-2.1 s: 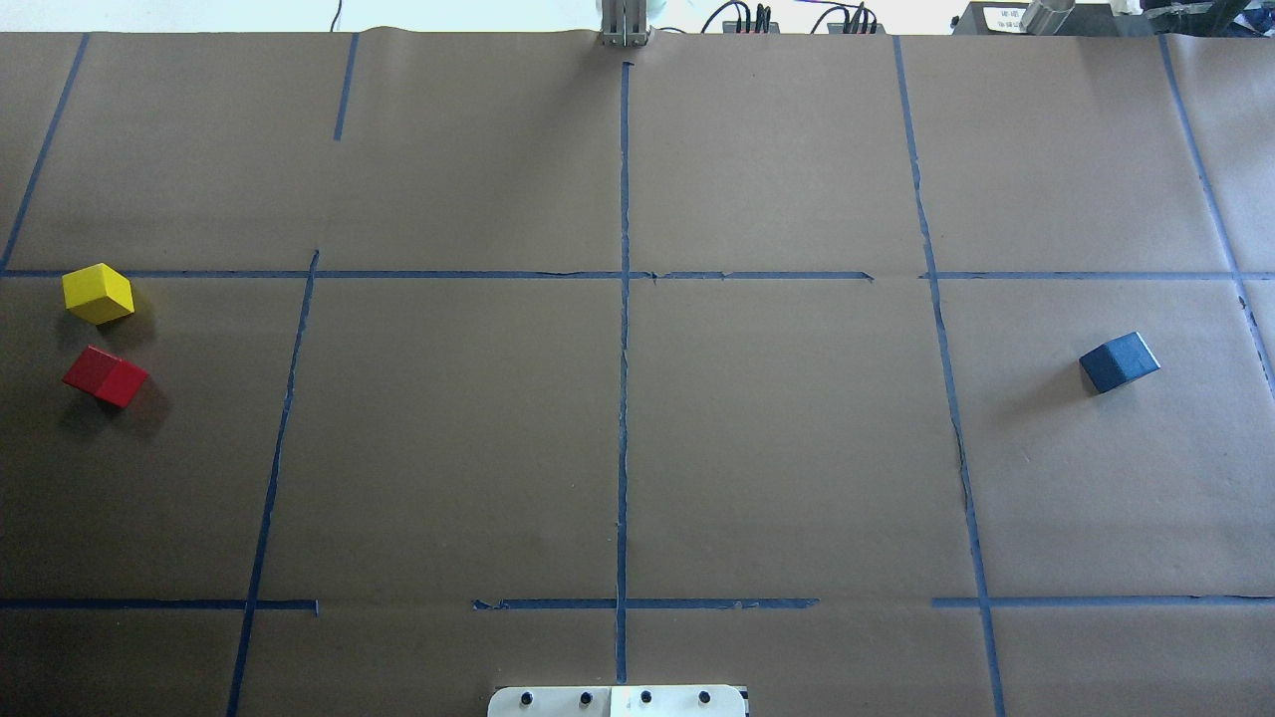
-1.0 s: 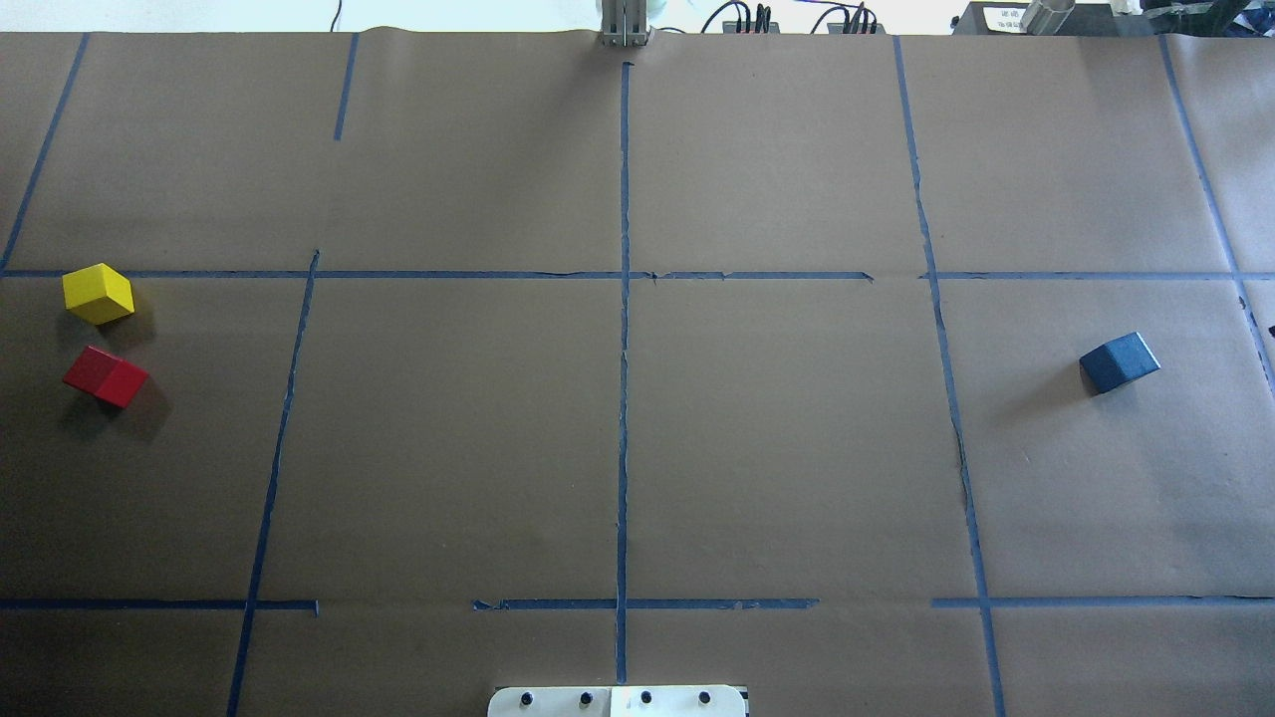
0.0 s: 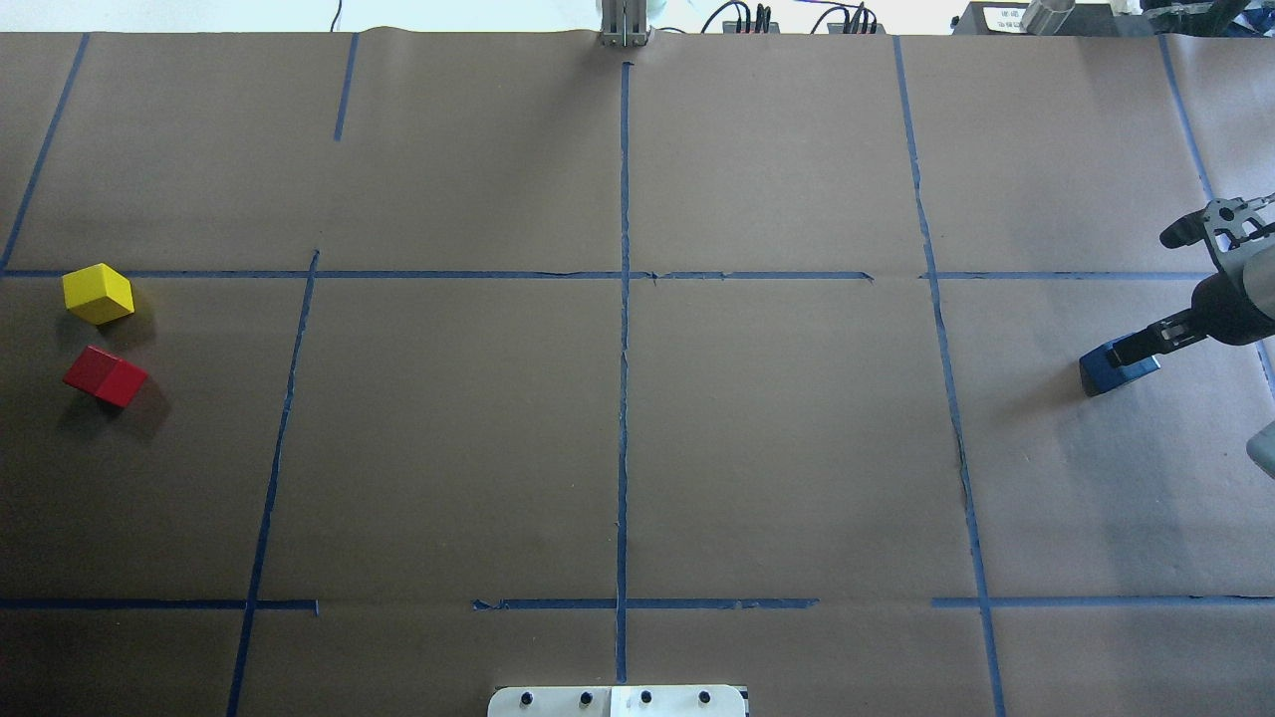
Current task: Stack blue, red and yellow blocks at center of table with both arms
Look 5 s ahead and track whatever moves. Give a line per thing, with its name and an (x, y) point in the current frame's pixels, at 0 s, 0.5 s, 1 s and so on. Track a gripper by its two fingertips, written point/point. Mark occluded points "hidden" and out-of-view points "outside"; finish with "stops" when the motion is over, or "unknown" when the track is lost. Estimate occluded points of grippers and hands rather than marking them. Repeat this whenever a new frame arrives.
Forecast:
blue block: (1120, 363) (1118, 363) (1110, 357) (1021, 322) (828, 316) (668, 347) (639, 358) (630, 367) (622, 374) stops
robot's right gripper: (1107, 362)/(1166, 339) (1096, 384)/(1153, 361) (1088, 381)/(1127, 364) (1012, 339)/(1049, 330) (788, 329)/(830, 329) (634, 359)/(677, 363) (609, 375)/(652, 380) (602, 389)/(645, 394) (574, 380)/(645, 388) (591, 313)/(667, 319) (759, 218)/(837, 211)

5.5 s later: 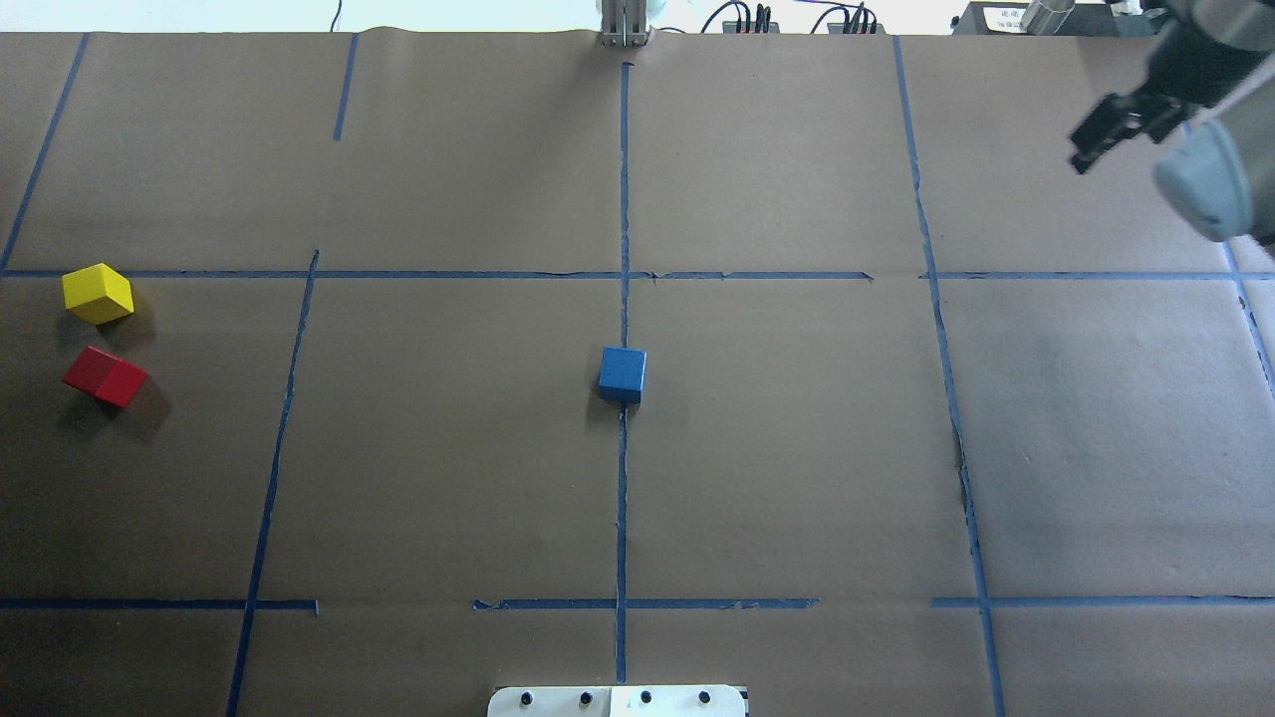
red block: (106, 376) (106, 376) (106, 376) (106, 376) (106, 376) (107, 376) (125, 370) (181, 337) (351, 332) (531, 358) (606, 375)
robot's left gripper: outside outside outside outside/(41, 327) (52, 344)/(114, 367) (76, 366)/(133, 388) (109, 377)/(143, 391) (163, 341)/(200, 351) (356, 331)/(399, 333) (522, 366)/(568, 367) (592, 386)/(638, 387)
robot's right gripper: (1061, 174)/(1131, 147) outside outside outside outside stops

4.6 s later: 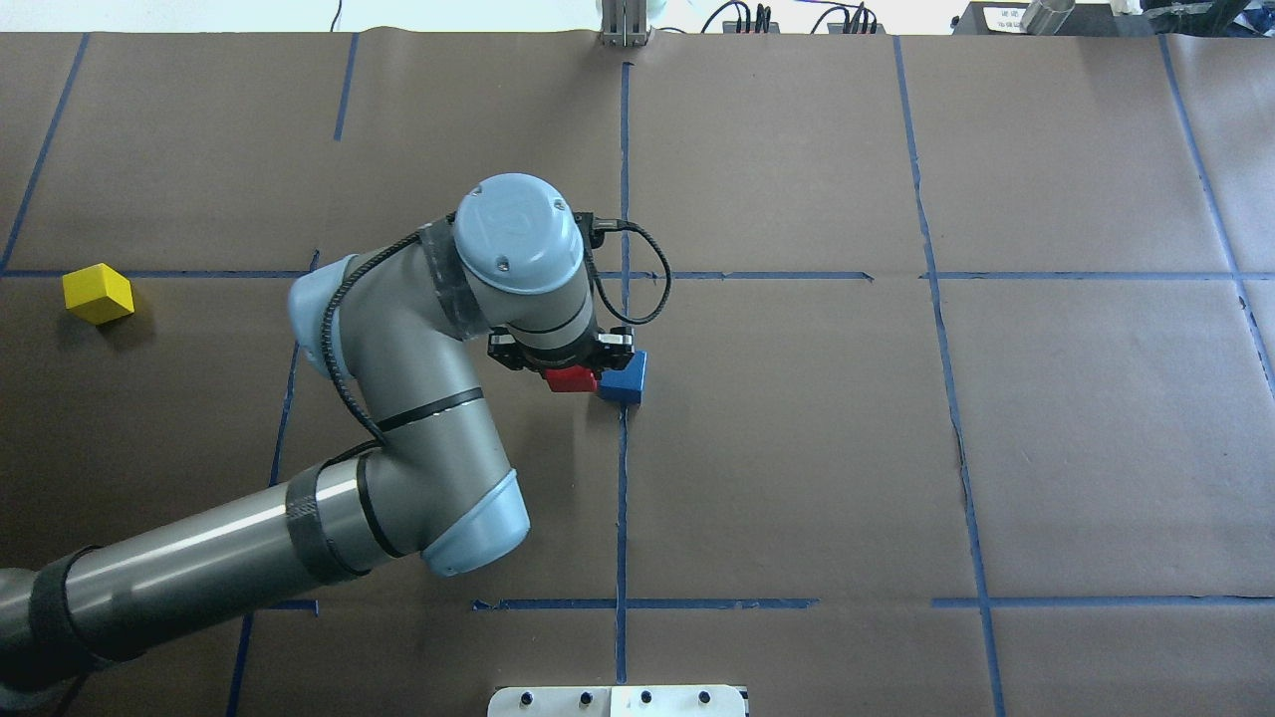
red block: (572, 364) (616, 378) (623, 375) stops
robot's left gripper: (548, 373)/(594, 373) (596, 386)/(642, 387) (602, 380)/(648, 382) (596, 373)/(641, 376) (595, 370)/(640, 373) (601, 363)/(653, 368) (588, 340)/(665, 345) (522, 292)/(604, 295) (262, 242)/(337, 266) (27, 258)/(105, 276) outside/(64, 284)

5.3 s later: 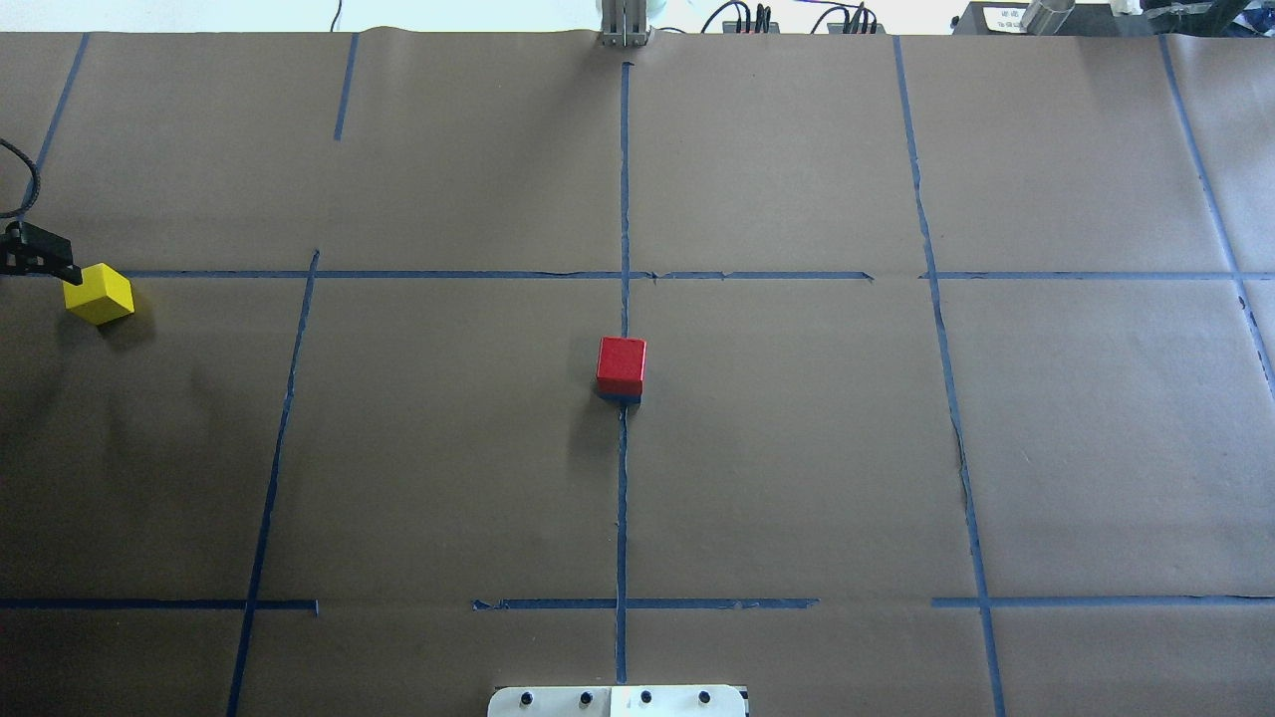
yellow block: (98, 293) (98, 293) (98, 293) (100, 291) (122, 276) (220, 240) (417, 244) (546, 291) (605, 339) (622, 352) (624, 352)
robot's left gripper: outside/(76, 280) (37, 306)/(111, 286) (56, 305)/(129, 287) (73, 313)/(139, 300) (101, 302)/(145, 295) (209, 259)/(252, 255) (406, 253)/(454, 255) (532, 314)/(582, 319) (585, 361)/(634, 367) (598, 368)/(646, 374) (599, 366)/(647, 372)

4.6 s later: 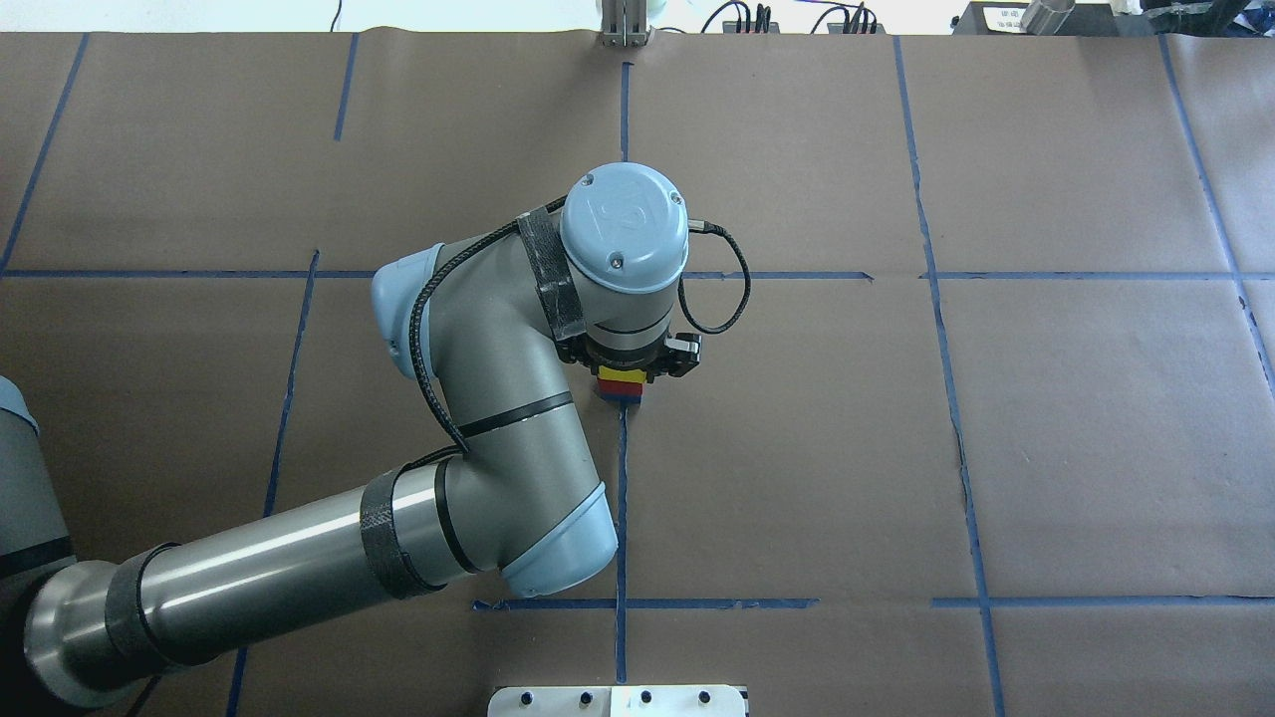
robot's left gripper: (599, 368)/(647, 374) (598, 365)/(647, 371) (586, 352)/(653, 360) (555, 297)/(641, 302) (360, 262)/(443, 280) outside/(70, 257) outside outside outside stops

